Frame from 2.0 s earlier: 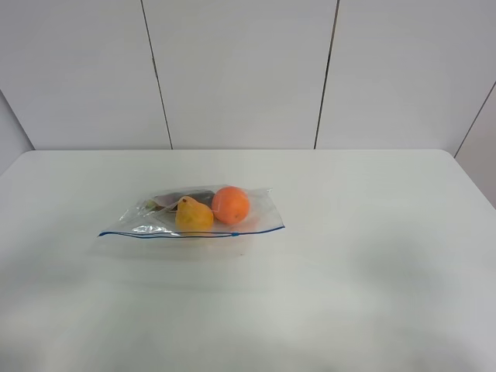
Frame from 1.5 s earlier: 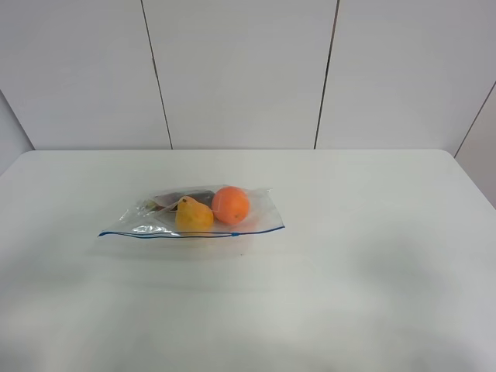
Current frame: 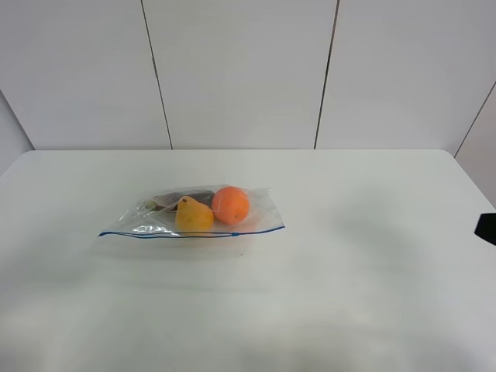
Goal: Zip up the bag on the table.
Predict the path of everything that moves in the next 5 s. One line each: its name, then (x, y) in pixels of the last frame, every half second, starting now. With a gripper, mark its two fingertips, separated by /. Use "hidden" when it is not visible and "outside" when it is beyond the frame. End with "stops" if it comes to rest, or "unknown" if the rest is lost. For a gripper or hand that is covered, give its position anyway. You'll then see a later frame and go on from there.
left gripper: outside outside outside outside outside outside outside outside (72, 212)/(32, 166) (148, 236)/(112, 183) (204, 242)/(175, 197)
right gripper: (475, 229)/(494, 256) (390, 214)/(418, 237) (336, 214)/(358, 239) (307, 218)/(322, 238) (283, 223)/(291, 234) (267, 225)/(271, 230) stops

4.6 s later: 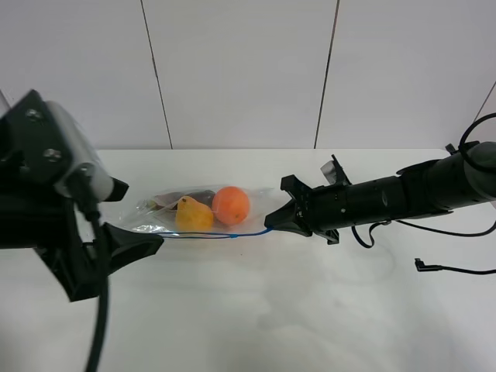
clear zip bag of fruit with blue zipper: (197, 214) (196, 213) (195, 213) (193, 212) (190, 211) (189, 211) (189, 211) (190, 211) (191, 211) (202, 212) (209, 212)
left gripper: (163, 240)/(128, 187) (214, 243)/(186, 200) (251, 245)/(230, 210) (243, 244)/(227, 215) (235, 244)/(224, 220) (230, 242)/(222, 225) (229, 238)/(223, 229) (234, 241)/(227, 227) (233, 235)/(231, 229) (208, 228)/(206, 224) (169, 220)/(167, 217)
right gripper: (265, 223)/(269, 229) (263, 223)/(268, 229) (261, 222)/(266, 228) (259, 221)/(263, 227) (256, 220)/(260, 226) (255, 219)/(259, 225) (255, 219)/(259, 225) (256, 219)/(260, 225) (257, 219)/(260, 225) (270, 216)/(274, 222) (275, 215)/(279, 221)

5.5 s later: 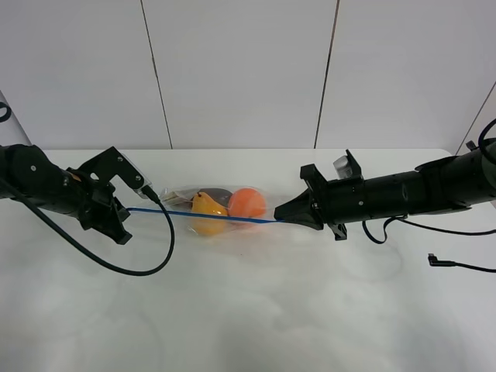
left gripper: (129, 212)/(127, 208) (127, 211)/(124, 207) (132, 211)/(129, 203) (103, 195)/(103, 189) (74, 188)/(74, 181) outside outside outside outside outside outside
right gripper: (274, 215)/(278, 221) (276, 217)/(280, 223) (279, 219)/(283, 225) (281, 221)/(285, 226) (282, 222)/(285, 227) (282, 225)/(286, 230) (283, 225)/(287, 231) (283, 226)/(287, 231) (284, 226)/(288, 232) (280, 223)/(288, 232) (276, 210)/(295, 223)

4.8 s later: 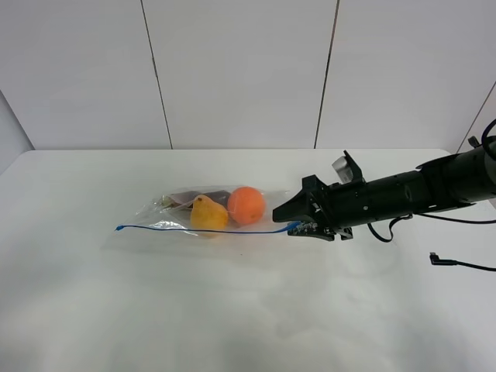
right gripper: (273, 217)/(288, 232) (286, 197)/(313, 207) (355, 190)/(371, 205) (381, 177)/(388, 194) (434, 136)/(445, 144) (474, 144)/(492, 149) outside outside outside outside outside

